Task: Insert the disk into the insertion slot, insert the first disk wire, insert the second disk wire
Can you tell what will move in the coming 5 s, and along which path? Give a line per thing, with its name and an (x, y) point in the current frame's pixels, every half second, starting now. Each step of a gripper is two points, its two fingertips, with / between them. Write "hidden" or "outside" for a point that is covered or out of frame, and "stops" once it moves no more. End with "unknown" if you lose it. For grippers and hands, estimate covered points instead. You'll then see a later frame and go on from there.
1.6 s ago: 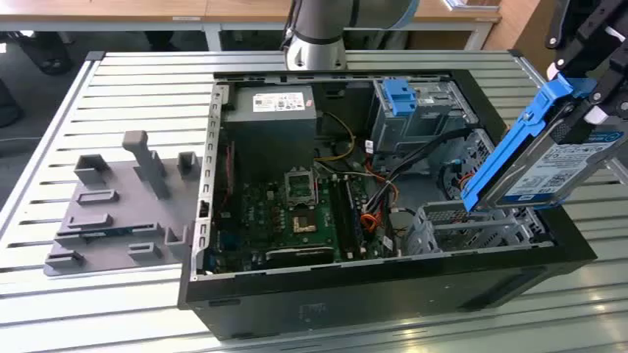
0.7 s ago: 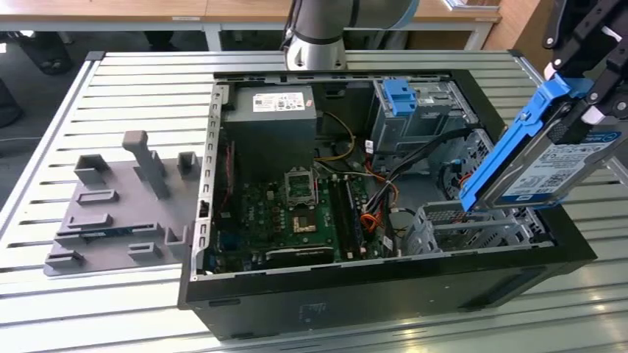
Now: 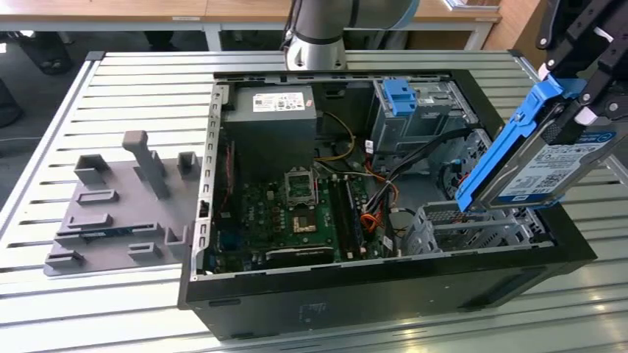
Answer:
hard disk in blue caddy: (553, 149) (553, 150) (550, 151) (543, 155) (537, 158) (532, 161) (529, 162) (526, 163) (523, 164) stops
gripper: (534, 114)/(553, 136) (536, 114)/(555, 137) (530, 117)/(548, 140) (521, 121)/(538, 144) (512, 126)/(528, 148) (507, 130)/(522, 152) (504, 129)/(519, 152) (500, 132)/(515, 154) (497, 133)/(512, 155) (495, 133)/(509, 154) (492, 135)/(506, 156)

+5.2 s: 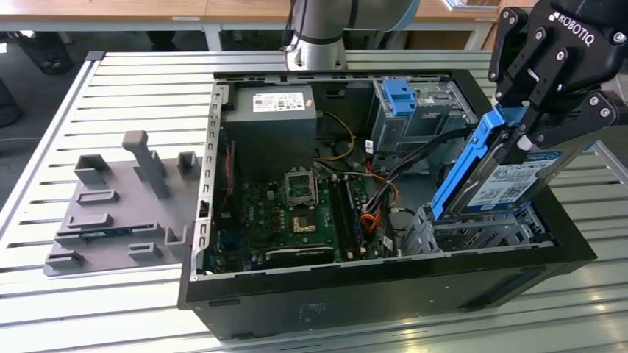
hard disk in blue caddy: (517, 166) (515, 167) (513, 168) (511, 169) (510, 170) (509, 171) (507, 172) (506, 174) (504, 176) (502, 178) (501, 180)
gripper: (491, 136)/(505, 157) (489, 139)/(503, 160) (488, 139)/(501, 160) (485, 140)/(498, 161) (484, 141)/(496, 161) (482, 142)/(495, 163) (481, 144)/(493, 165) (479, 146)/(491, 167) (478, 148)/(490, 169) (476, 150)/(488, 171) (475, 152)/(486, 173)

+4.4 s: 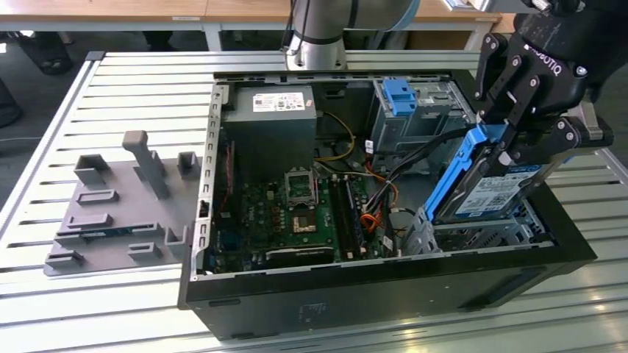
hard disk in blue caddy: (502, 177) (501, 179) (499, 181) (498, 183) (496, 185) (494, 187) (493, 189) (491, 191) (489, 194) stops
gripper: (477, 150)/(488, 171) (475, 152)/(487, 173) (474, 154)/(485, 174) (472, 155)/(484, 176) (471, 158)/(482, 178) (469, 160)/(480, 180) (467, 162)/(478, 183) (466, 165)/(477, 185) (464, 167)/(475, 187) (463, 169)/(473, 189) (461, 171)/(471, 191)

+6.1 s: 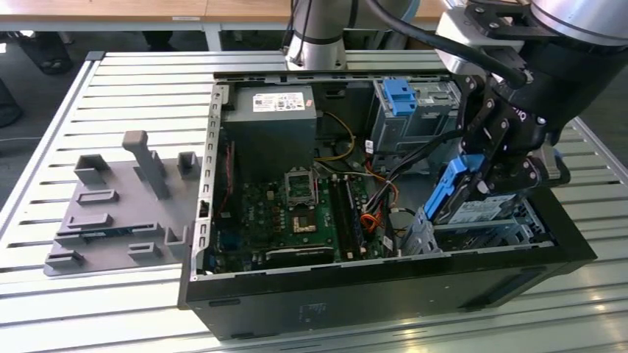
hard disk in blue caddy: (484, 201) (483, 202) (482, 204) (481, 205) (480, 206) (480, 206) (479, 208) (478, 209) (475, 212) (466, 222) (457, 233)
gripper: (458, 175)/(468, 195) (457, 177)/(467, 197) (456, 179)/(465, 199) (455, 180)/(464, 200) (454, 181)/(464, 201) (454, 182)/(463, 202) (453, 183)/(463, 203) (453, 184)/(462, 204) (452, 185)/(461, 205) (449, 181)/(463, 211) (450, 186)/(460, 209)

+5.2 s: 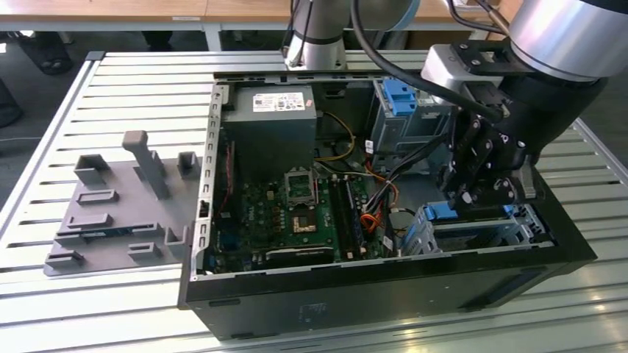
gripper: (450, 189)/(459, 208) (452, 198)/(455, 203) (454, 202)/(454, 202) (453, 203)/(453, 203) (453, 203)/(453, 203) (453, 203)/(453, 204) (457, 203)/(457, 203) (461, 203)/(461, 203) (463, 202)/(463, 203) (465, 199)/(466, 200) (468, 195)/(468, 196)

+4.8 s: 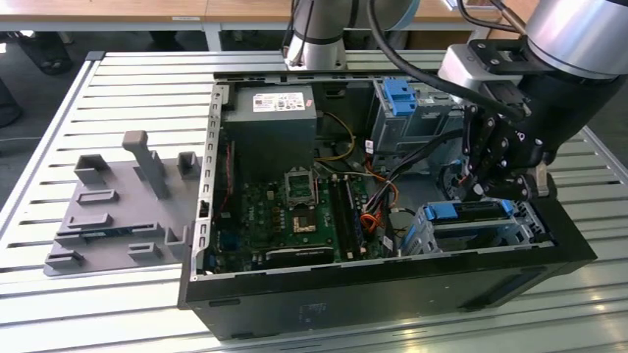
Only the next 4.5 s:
gripper: (467, 196)/(467, 197) (468, 194)/(468, 195) (470, 192)/(470, 192) (472, 189)/(473, 190) (476, 187)/(477, 187) (479, 185)/(479, 185) (482, 183)/(483, 183) (487, 181)/(487, 182) stops

